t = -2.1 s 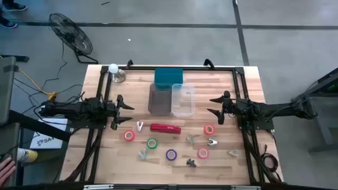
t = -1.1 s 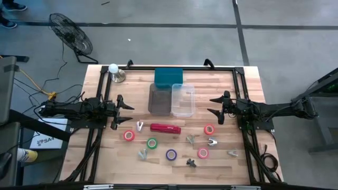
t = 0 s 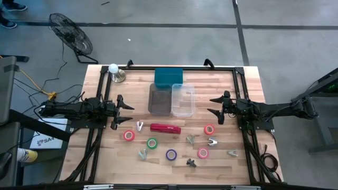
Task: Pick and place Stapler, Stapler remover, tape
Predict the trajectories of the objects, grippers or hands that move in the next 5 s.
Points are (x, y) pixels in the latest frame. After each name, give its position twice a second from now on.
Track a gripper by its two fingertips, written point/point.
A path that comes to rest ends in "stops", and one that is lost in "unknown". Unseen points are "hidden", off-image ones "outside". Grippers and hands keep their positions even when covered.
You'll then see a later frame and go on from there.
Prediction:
robot's right gripper: (207, 109)/(209, 101) (207, 109)/(209, 101) (207, 109)/(209, 101) (207, 109)/(209, 100) (207, 105)/(209, 97) (210, 99)/(212, 91) (206, 101)/(208, 93) (207, 117)/(207, 110) (213, 117)/(215, 111) (225, 118)/(232, 114) (217, 120)/(225, 117)

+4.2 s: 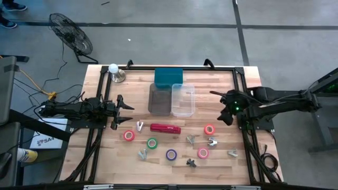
orange-red tape roll: (209, 129) (209, 129) (209, 129) (209, 129) (209, 129) (209, 129) (209, 127) (208, 125) hidden (194, 89) (192, 85)
robot's left gripper: (135, 110)/(133, 119) (135, 110)/(133, 119) (135, 110)/(133, 119) (134, 110)/(133, 119) (135, 110)/(133, 119) (135, 110)/(133, 119) (134, 110)/(133, 119) (135, 110)/(133, 119) (135, 110)/(133, 119) (134, 110)/(133, 119) (134, 102)/(134, 111)
robot's right gripper: (218, 119)/(221, 113) (225, 119)/(232, 115) (216, 123)/(224, 119) (211, 127)/(219, 124) (212, 129)/(219, 125) (211, 129)/(215, 127) (212, 127)/(213, 127) (206, 118)/(206, 118) (198, 102)/(198, 101) (195, 87)/(196, 86) (194, 83)/(194, 82)

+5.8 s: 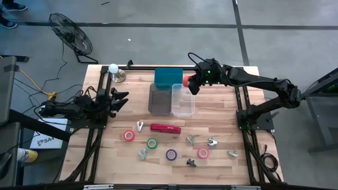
orange-red tape roll: (186, 81) (183, 78) (181, 78) (179, 80) (179, 82) (179, 82) (178, 82) (178, 82) (174, 79) (171, 75) (167, 72)
robot's left gripper: (129, 94)/(129, 100) (127, 89)/(125, 94) (143, 87)/(142, 94) (162, 84)/(161, 92) (178, 84)/(179, 92) (179, 85)/(180, 91) (180, 86)/(180, 90) (180, 87)/(180, 89) (180, 88)/(180, 89) (177, 81)/(178, 82) (167, 72)/(168, 73)
robot's right gripper: (187, 79)/(188, 78) (183, 75)/(184, 74) (180, 75)/(180, 74) (176, 77)/(176, 76) (176, 80)/(176, 79) (176, 79)/(176, 78) (175, 78)/(175, 77) (175, 78)/(175, 77) (177, 81)/(177, 77) (188, 86)/(188, 79) (196, 82)/(198, 75)

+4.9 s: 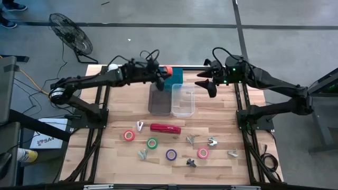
orange-red tape roll: (168, 72) (165, 72) (163, 72) (161, 74) (162, 77) (164, 78) (164, 77) hidden (164, 77) stops
robot's left gripper: (170, 73)/(170, 74) (164, 73)/(164, 73) (168, 71)/(169, 72) (165, 74)/(165, 74) (163, 77)/(164, 77) (162, 74)/(166, 77) (162, 70)/(166, 73) (161, 81)/(165, 85) (162, 94)/(165, 100) (138, 115)/(142, 121) (126, 133)/(126, 139)
robot's right gripper: (195, 82)/(197, 75) (197, 79)/(200, 73) (198, 78)/(202, 72) (198, 77)/(203, 71) (198, 76)/(203, 71) (199, 77)/(204, 72) (199, 78)/(204, 72) (203, 81)/(206, 75) (210, 80)/(214, 73) (212, 85)/(215, 80) (213, 90)/(215, 83)

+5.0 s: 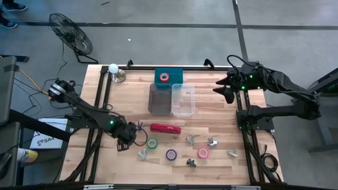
pinkish-red tape roll: hidden hidden hidden hidden hidden hidden hidden hidden (163, 120) (174, 110) (185, 99)
robot's left gripper: (126, 133)/(126, 139) (128, 133)/(128, 139) (130, 134)/(129, 140) (128, 134)/(127, 140) (129, 134)/(128, 140) (129, 136)/(128, 140) (128, 137)/(128, 139) (133, 137)/(133, 138) (154, 130)/(154, 132) (178, 113)/(179, 115) (189, 103)/(189, 105)
robot's right gripper: (213, 90)/(215, 83) (213, 90)/(216, 83) (213, 90)/(216, 83) (213, 90)/(216, 83) (213, 89)/(216, 83) (213, 90)/(216, 83) (213, 90)/(216, 83) (213, 90)/(216, 83) (213, 89)/(217, 83) (211, 85)/(214, 78) (202, 85)/(203, 77)

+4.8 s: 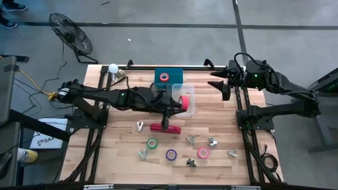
pinkish-red tape roll: (184, 102) (187, 95) (187, 94) (187, 92) (187, 91) (186, 89) (193, 81) (189, 75) (179, 70) (177, 71) (175, 72)
robot's left gripper: (187, 107)/(187, 109) (190, 99)/(190, 100) (190, 97)/(190, 99) (190, 97)/(190, 99) (190, 98)/(190, 99) (189, 90)/(190, 98) (172, 72)/(178, 81) (151, 64)/(158, 72) (141, 57)/(148, 63) (138, 59)/(145, 65) (139, 60)/(146, 66)
robot's right gripper: (207, 82)/(210, 74) (196, 87)/(196, 78) (191, 89)/(190, 80) (182, 93)/(182, 84) (183, 87)/(183, 86) (183, 84)/(183, 83) (193, 78)/(194, 77) (188, 72)/(189, 71) (179, 69)/(180, 68) (177, 68)/(178, 68) (177, 73)/(179, 73)

